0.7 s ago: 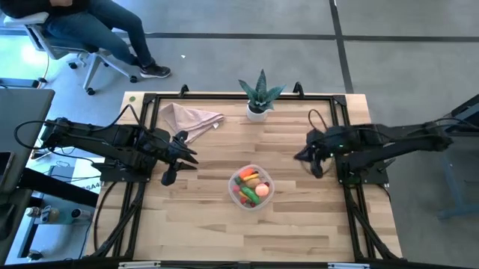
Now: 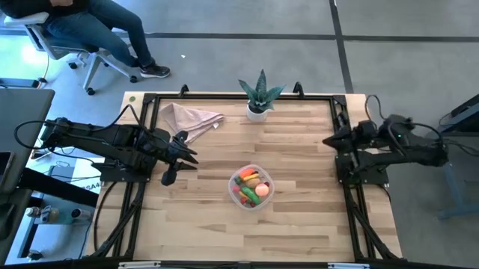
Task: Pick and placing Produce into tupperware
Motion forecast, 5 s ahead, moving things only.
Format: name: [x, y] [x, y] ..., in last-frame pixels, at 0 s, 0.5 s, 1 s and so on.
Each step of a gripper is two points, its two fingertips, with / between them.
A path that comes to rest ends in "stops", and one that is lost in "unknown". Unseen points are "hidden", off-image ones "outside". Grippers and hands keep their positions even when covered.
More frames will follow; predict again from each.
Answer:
robot's left gripper: [198, 164]/[197, 169] [198, 164]/[197, 169] [198, 164]/[197, 169] [198, 164]/[197, 169] [198, 164]/[197, 169] [198, 164]/[197, 169] [198, 165]/[197, 169] [206, 152]/[205, 157] [209, 148]/[209, 153] [207, 151]/[206, 155] [166, 137]/[164, 142]
robot's right gripper: [323, 142]/[323, 142] [325, 137]/[325, 137] [307, 147]/[307, 147] [302, 152]/[302, 152] stops

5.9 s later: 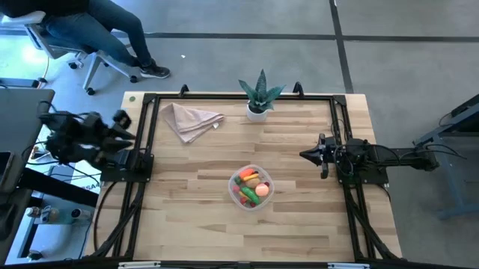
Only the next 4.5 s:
robot's left gripper: [136, 138]/[133, 143] [165, 151]/[162, 155] [179, 159]/[177, 163] [187, 166]/[186, 170] stops

